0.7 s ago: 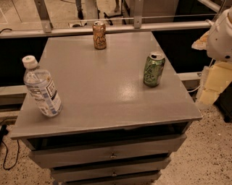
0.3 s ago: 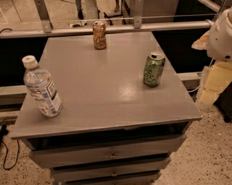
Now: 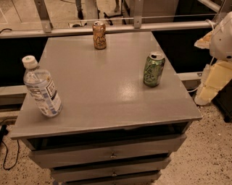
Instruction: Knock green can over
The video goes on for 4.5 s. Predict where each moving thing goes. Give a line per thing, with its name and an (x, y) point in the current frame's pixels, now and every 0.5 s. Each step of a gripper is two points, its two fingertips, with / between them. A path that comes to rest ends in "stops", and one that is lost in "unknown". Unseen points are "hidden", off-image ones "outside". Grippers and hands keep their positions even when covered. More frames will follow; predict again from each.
green can: (154, 69) (154, 69) (154, 69) (153, 69) (153, 69) (136, 71) (115, 78) (117, 83) stops
robot gripper: (199, 103)/(195, 44) (190, 95)/(194, 46) (176, 91)/(184, 48) (160, 91)/(170, 50) (145, 90)/(156, 53) (129, 85)/(141, 49) (116, 78)/(129, 40) (117, 77)/(130, 39) (129, 79)/(141, 39) (152, 81)/(159, 39)

